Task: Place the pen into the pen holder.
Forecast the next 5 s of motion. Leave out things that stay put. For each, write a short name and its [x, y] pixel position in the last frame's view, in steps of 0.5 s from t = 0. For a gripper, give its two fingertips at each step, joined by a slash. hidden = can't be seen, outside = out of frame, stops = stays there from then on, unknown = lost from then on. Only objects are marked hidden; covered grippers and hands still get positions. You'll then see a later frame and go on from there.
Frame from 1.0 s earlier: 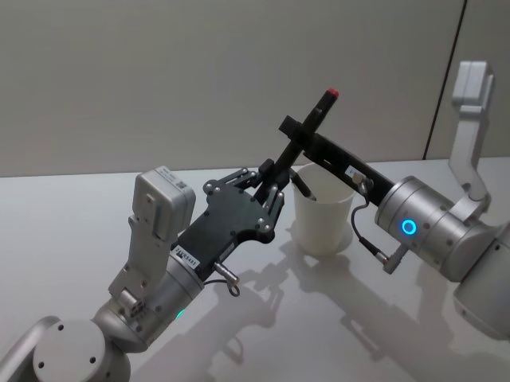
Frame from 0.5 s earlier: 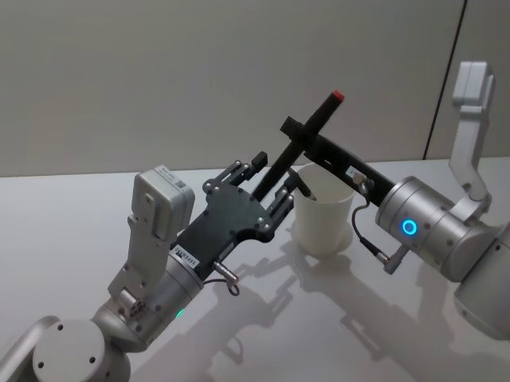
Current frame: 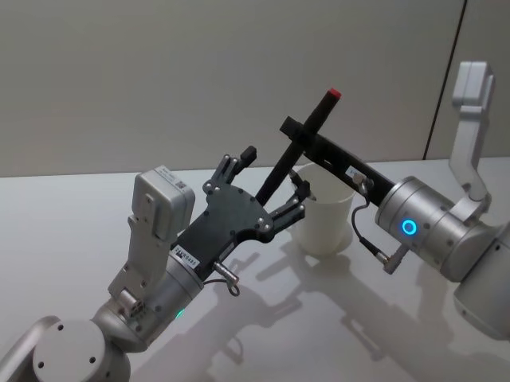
black marker pen with red ends: [297, 148] [302, 142] [324, 129] [346, 123] [371, 120] [386, 121] [381, 121] [366, 128] [344, 154] [320, 194] [314, 201]
robot's right gripper: [288, 121]/[296, 125] [294, 115]/[302, 120] [320, 101]/[326, 106] [346, 94]/[352, 100] [370, 94]/[376, 100] [384, 95]/[390, 101] [377, 95]/[385, 99] [356, 101]/[365, 102] [338, 112]/[348, 109] [315, 126]/[346, 110] [303, 136]/[352, 108]

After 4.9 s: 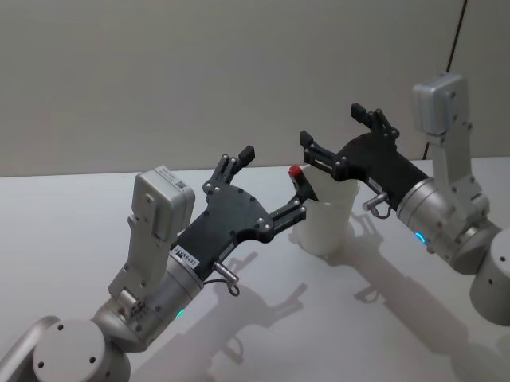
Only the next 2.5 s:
robot's left gripper: [254, 152]/[306, 187] [254, 152]/[306, 187] [254, 152]/[306, 187] [249, 149]/[301, 183] [222, 138]/[273, 166] [212, 134]/[263, 160]
robot's right gripper: [303, 135]/[352, 108] [302, 135]/[351, 107] [321, 114]/[373, 90] [342, 108]/[395, 87] [373, 150]/[427, 132] [392, 176]/[446, 159]

